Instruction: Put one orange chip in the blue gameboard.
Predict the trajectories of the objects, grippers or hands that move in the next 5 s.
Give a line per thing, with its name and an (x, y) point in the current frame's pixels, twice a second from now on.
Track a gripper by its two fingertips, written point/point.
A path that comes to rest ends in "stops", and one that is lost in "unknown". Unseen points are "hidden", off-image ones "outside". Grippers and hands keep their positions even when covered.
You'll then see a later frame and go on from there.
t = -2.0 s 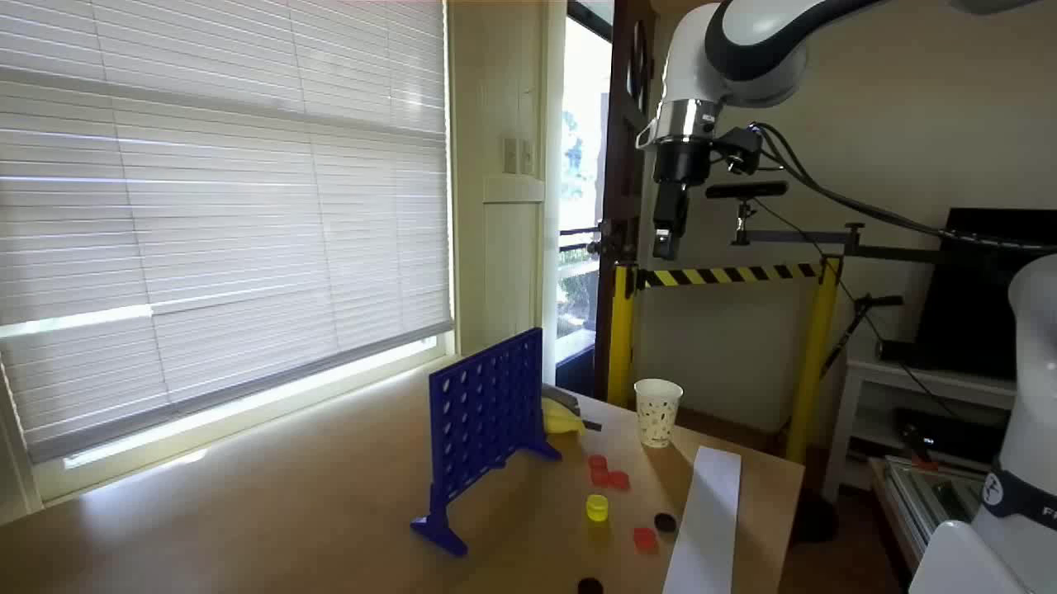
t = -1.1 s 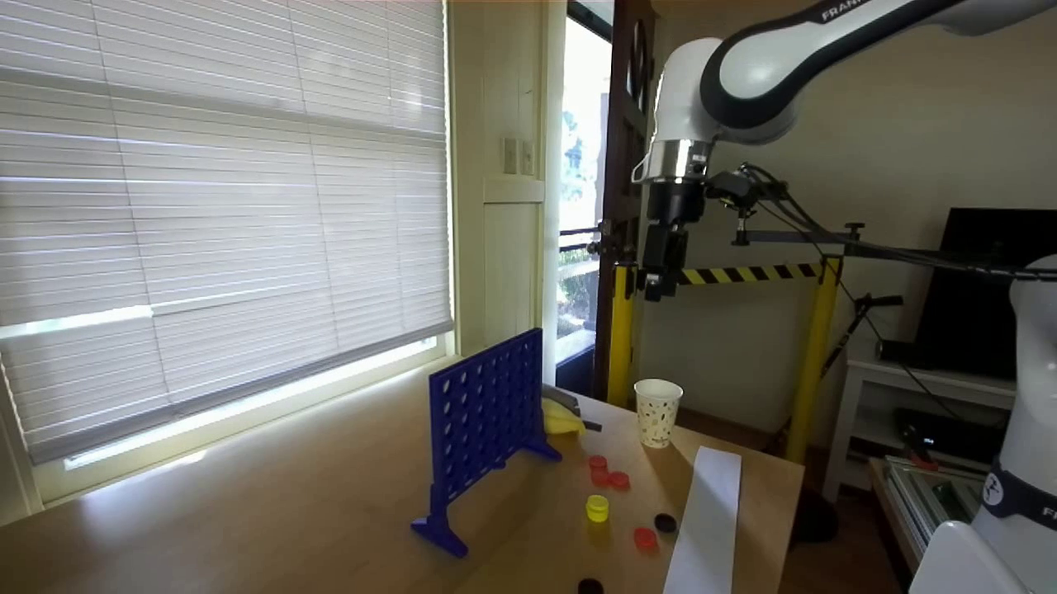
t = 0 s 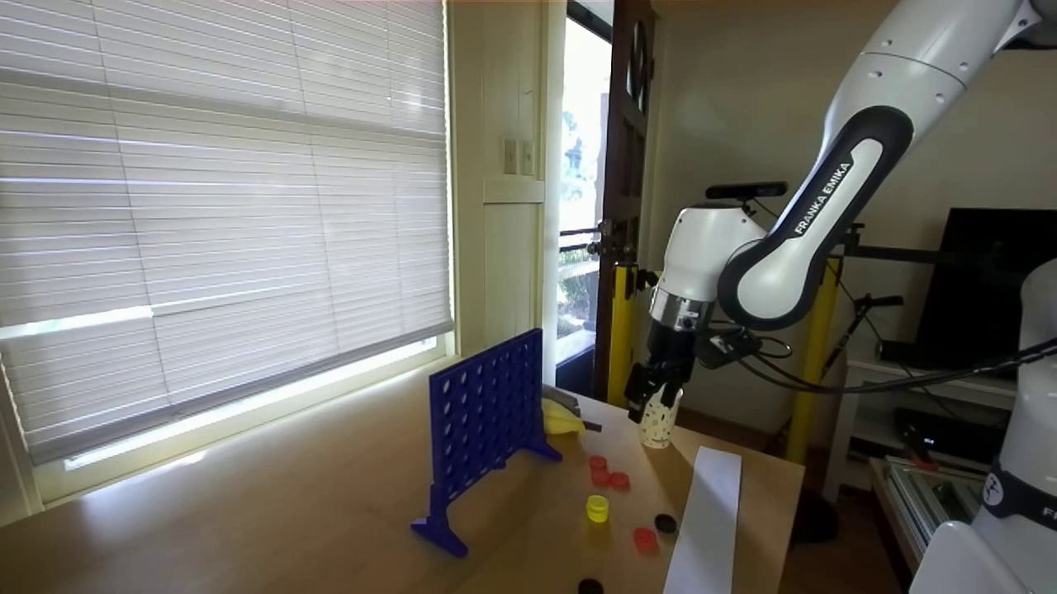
orange chip: (598, 462) (598, 462) (598, 462) (598, 462) (598, 462) (598, 462) (598, 462) (593, 464) (595, 464) (595, 394) (576, 340)
gripper: (664, 404)/(635, 418) (662, 406)/(632, 420) (637, 426)/(600, 438) (615, 447)/(575, 456) (619, 451)/(579, 463) (617, 450)/(579, 461) (610, 455)/(578, 464) (602, 457)/(578, 464) (601, 456)/(586, 461) (600, 390)/(585, 392) (577, 310)/(564, 309)

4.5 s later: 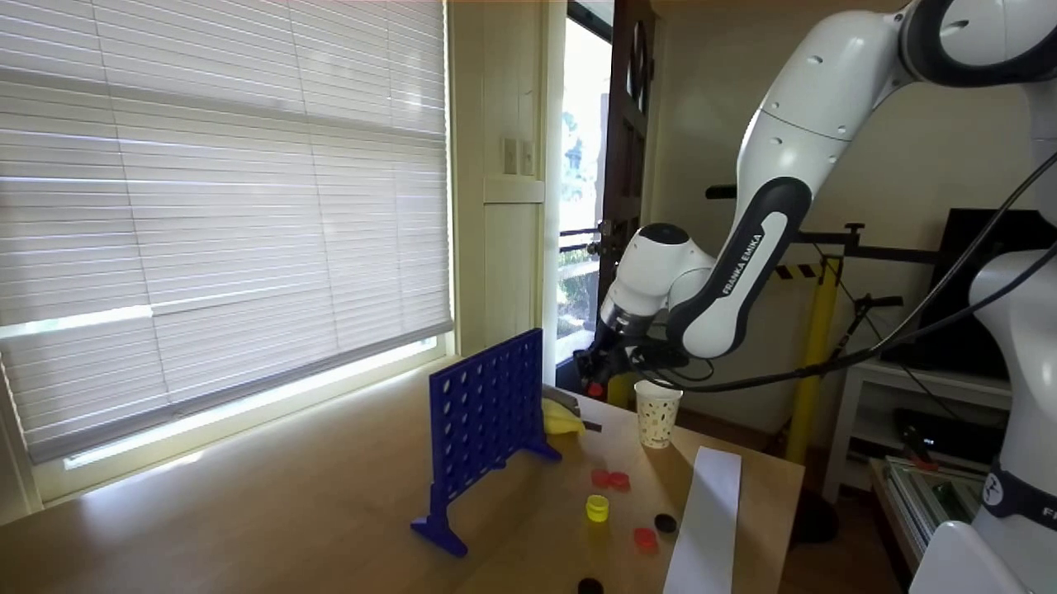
orange chip: (595, 389) (574, 337) (554, 284) (551, 276) (550, 278) (549, 282) (548, 286) (550, 298) (556, 301) (550, 308) (543, 313)
gripper: (599, 386)/(585, 388) (575, 305)/(562, 304) (555, 275)/(544, 274) (559, 273)/(547, 272) (553, 276)/(541, 276) (554, 277)/(542, 278) (553, 279)/(542, 280) (554, 293)/(542, 294) (562, 294)/(550, 295) (556, 304)/(544, 307) (548, 305)/(537, 308)

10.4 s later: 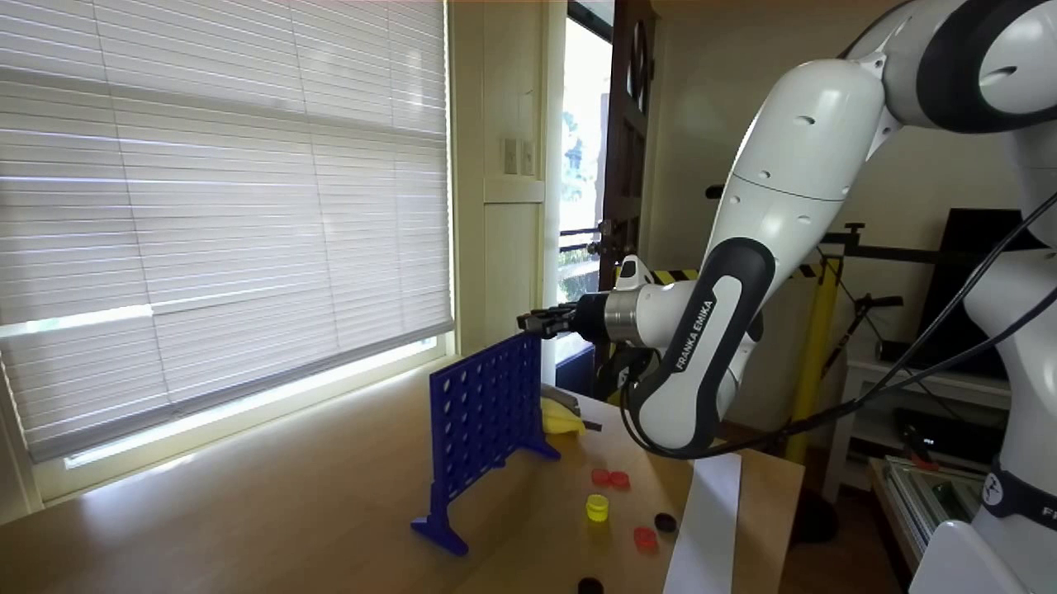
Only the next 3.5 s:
gripper: (531, 317)/(519, 323) (531, 317)/(519, 323) (537, 318)/(518, 326) (546, 310)/(515, 325) (544, 263)/(514, 273) (551, 271)/(530, 279) (560, 287)/(546, 291) (591, 288)/(589, 285)

